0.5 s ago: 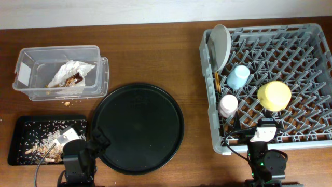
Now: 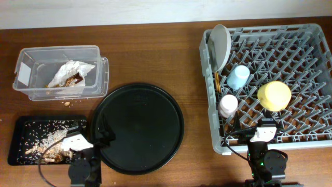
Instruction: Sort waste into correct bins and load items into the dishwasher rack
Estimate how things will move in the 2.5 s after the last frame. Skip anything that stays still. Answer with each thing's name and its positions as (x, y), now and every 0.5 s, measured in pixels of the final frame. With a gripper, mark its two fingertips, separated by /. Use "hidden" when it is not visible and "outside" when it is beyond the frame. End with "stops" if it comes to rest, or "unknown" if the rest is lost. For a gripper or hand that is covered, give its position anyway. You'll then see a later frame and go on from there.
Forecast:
robot's left gripper: (78, 122)/(103, 114) (79, 121)/(107, 117) (82, 120)/(111, 118) stops

